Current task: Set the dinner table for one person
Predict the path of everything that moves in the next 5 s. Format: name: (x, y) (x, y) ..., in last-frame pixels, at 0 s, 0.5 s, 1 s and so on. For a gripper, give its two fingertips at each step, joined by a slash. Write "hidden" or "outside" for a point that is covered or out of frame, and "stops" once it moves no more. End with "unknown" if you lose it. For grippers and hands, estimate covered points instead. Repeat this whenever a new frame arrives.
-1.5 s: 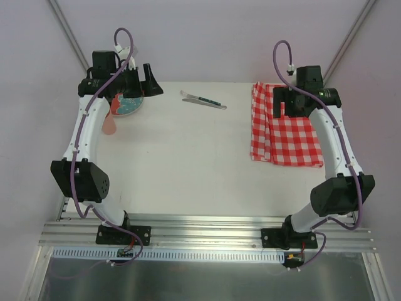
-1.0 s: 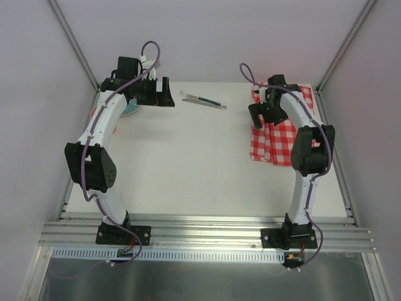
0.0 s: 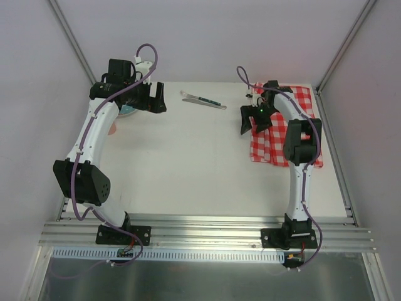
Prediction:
red checkered cloth: (286, 125) (276, 131) (267, 137) (263, 139) (263, 139) (262, 143) (259, 148) (235, 151) (223, 155) stops
robot's left gripper: (146, 104)/(166, 109) (145, 98)/(165, 102) (148, 109)/(167, 110) (200, 117)/(212, 115) (223, 131)/(232, 129) (231, 134)/(233, 133) (228, 144)/(228, 144) (200, 147)/(200, 146) (190, 146)/(191, 146) stops
robot's right gripper: (241, 134)/(255, 133) (211, 158)/(225, 158) (213, 148)/(227, 143) (255, 129)/(273, 127) (260, 136)/(278, 134) (262, 137)/(281, 136) (264, 140)/(283, 138) (239, 160)/(254, 151) (212, 148)/(228, 139) (190, 161)/(206, 151) (196, 160)/(211, 151)

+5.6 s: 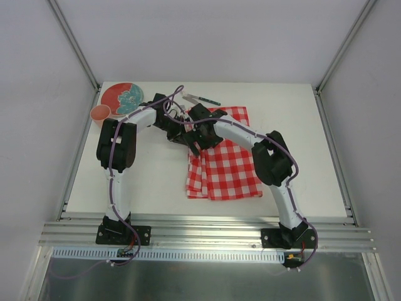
red checkered cloth: (222, 155) (222, 155) (219, 156) (225, 157) (226, 158) (221, 161) (221, 162) (221, 162) (228, 162) (236, 164) (238, 165)
robot's right gripper: (197, 156)/(213, 147) (198, 152)/(214, 143) (208, 151)/(209, 150) (242, 142)/(242, 142) (253, 141)/(272, 133) (228, 136)/(245, 126) (206, 170)/(217, 159) (210, 165)/(215, 160) (241, 151)/(241, 151) (291, 167)/(298, 165) (238, 128)/(255, 114)

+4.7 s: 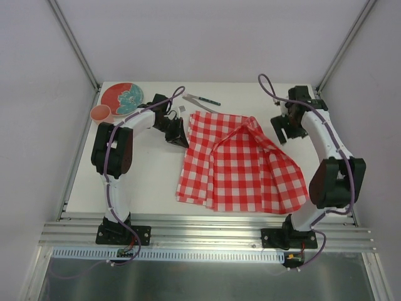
red checkered cloth: (238, 165) (238, 166) (238, 166) (237, 165) (237, 165) (239, 163) (242, 163) (229, 162) (219, 161) stops
robot's left gripper: (189, 146)/(189, 146) (189, 147)/(189, 146) (188, 147)/(188, 147) (187, 146)/(187, 146) (187, 146)/(187, 146) (187, 146)/(187, 145) (186, 146)/(186, 146) (171, 149)/(172, 149) (157, 144)/(172, 138) (172, 131)/(186, 128) (174, 136)/(188, 133)
robot's right gripper: (282, 144)/(301, 137) (214, 145)/(227, 134) (204, 165)/(214, 154) (204, 171)/(211, 162) (216, 166)/(216, 166) (285, 151)/(286, 151) (266, 135)/(287, 127) (228, 147)/(243, 141) (225, 146)/(240, 140) (233, 146)/(249, 142) (240, 147)/(255, 145)

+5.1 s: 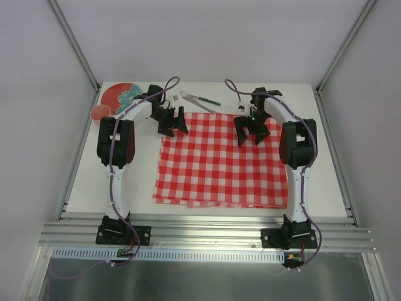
pink cup: (103, 119) (103, 119) (103, 119) (103, 119) (103, 119) (103, 119) (103, 119) (103, 118) (130, 110) (165, 124) (179, 133)
robot's left gripper: (174, 136)/(188, 133) (169, 138)/(183, 135) (163, 137)/(179, 133) (140, 104)/(160, 103) (90, 98)/(105, 96) (96, 111)/(111, 111) (109, 110)/(114, 110) (111, 111)/(113, 112) (130, 106)/(131, 106) (171, 116)/(172, 116) (192, 129)/(193, 130)
robot's right gripper: (239, 146)/(255, 144) (233, 146)/(248, 143) (232, 146)/(247, 143) (237, 126)/(255, 120) (230, 134)/(247, 125) (227, 137)/(243, 127) (227, 137)/(243, 128) (226, 137)/(242, 127) (236, 134)/(253, 122) (247, 128)/(265, 117) (246, 128)/(265, 118)

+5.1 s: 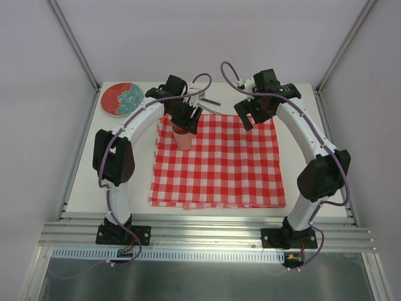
pink cup: (182, 135) (182, 135) (182, 135) (186, 134) (205, 125) (253, 106) (263, 114) (266, 118) stops
robot's left gripper: (187, 127)/(196, 133) (157, 103)/(175, 112) (122, 115)/(141, 118) (117, 117)/(136, 120) (118, 121)/(137, 123) (121, 122)/(139, 123) (121, 126)/(140, 127) (119, 126)/(138, 128) (115, 123)/(136, 125) (109, 102)/(128, 102) (91, 114)/(106, 105)
robot's right gripper: (246, 128)/(264, 118) (225, 133)/(238, 120) (182, 156)/(186, 139) (179, 153)/(182, 136) (193, 129)/(193, 129) (248, 106)/(248, 106) (258, 111)/(258, 111) (257, 115)/(258, 115) (255, 115)/(268, 108) (233, 112)/(247, 98) (232, 140)/(243, 125)

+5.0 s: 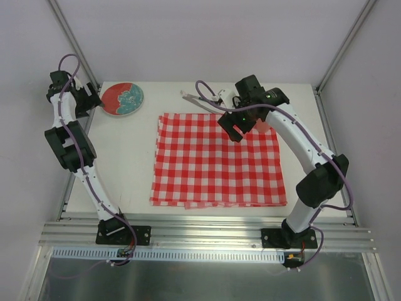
red and teal plate: (122, 99) (122, 99) (126, 97) (135, 93) (141, 93) (160, 103) (170, 129) (189, 139) (206, 147) (211, 149) (216, 152)
robot's left gripper: (89, 114)/(104, 105) (107, 117)/(116, 106) (112, 108)/(116, 97) (126, 103)/(126, 102) (131, 101)/(131, 100) (139, 102)/(139, 101) (153, 129)/(153, 128) (172, 133)/(172, 132) (193, 140)/(194, 140) (203, 145)/(204, 145) (203, 144)/(208, 141)
robot's right gripper: (232, 140)/(243, 125) (230, 142)/(241, 127) (231, 144)/(242, 129) (229, 150)/(240, 135) (233, 145)/(245, 131) (250, 129)/(264, 117) (266, 115)/(284, 107) (272, 112)/(291, 104) (276, 117)/(296, 110) (281, 123)/(301, 116) (282, 126)/(303, 120)

